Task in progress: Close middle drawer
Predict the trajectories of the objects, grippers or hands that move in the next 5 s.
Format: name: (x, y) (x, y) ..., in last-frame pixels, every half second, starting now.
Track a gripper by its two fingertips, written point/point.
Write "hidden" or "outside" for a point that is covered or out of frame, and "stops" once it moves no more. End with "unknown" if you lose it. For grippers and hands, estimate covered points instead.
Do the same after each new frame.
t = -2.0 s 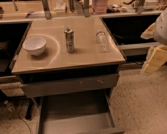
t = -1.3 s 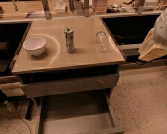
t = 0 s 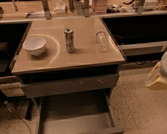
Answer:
robot gripper: (146, 83)/(146, 86) (140, 102)/(141, 106) (137, 108)/(138, 112) (130, 119)/(130, 123) (121, 130)/(122, 132) (115, 133)/(116, 133) (113, 133)/(114, 133) (109, 133)/(110, 133) (104, 133)/(105, 133) (101, 133)/(102, 133) (101, 133)/(102, 133)

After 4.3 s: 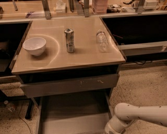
gray wooden drawer: (76, 113) (76, 113) (76, 113) (76, 112) (75, 110) (75, 109) (75, 109) (75, 108) (75, 107) stops
robot gripper: (101, 133)/(102, 133) (101, 133)/(102, 133) (101, 133)/(101, 133) (102, 133)/(100, 133) (103, 129)/(98, 133) (103, 128)/(98, 133) (100, 133)/(100, 133) (99, 130)/(99, 132) (98, 127)/(98, 130) (98, 124)/(98, 129) (99, 122)/(97, 131)

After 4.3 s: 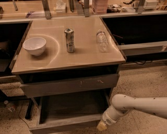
gray wooden drawer: (75, 106) (75, 105) (74, 105) (74, 104) (74, 103) (74, 102) (74, 102) (74, 102) (74, 101) (73, 100) (73, 99)
robot gripper: (97, 125)/(98, 129) (99, 123)/(97, 131) (100, 121)/(97, 133) (101, 118)/(96, 133) (101, 116)/(96, 133) (99, 120)/(97, 131) (97, 123)/(97, 126) (97, 119)/(97, 122) (96, 116)/(97, 119) (96, 114)/(97, 117) (97, 113)/(97, 118)

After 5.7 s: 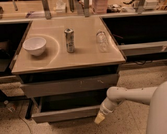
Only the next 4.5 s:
gray wooden drawer: (73, 99) (73, 98) (73, 96) (73, 95) stops
robot gripper: (99, 110)/(96, 122) (100, 108)/(96, 122) (100, 105)/(96, 122) (100, 106)/(96, 120) (97, 110)/(97, 114) (97, 108)/(98, 111) (98, 106)/(98, 109) (98, 105)/(97, 111) (99, 104)/(97, 113) (100, 103)/(96, 114)

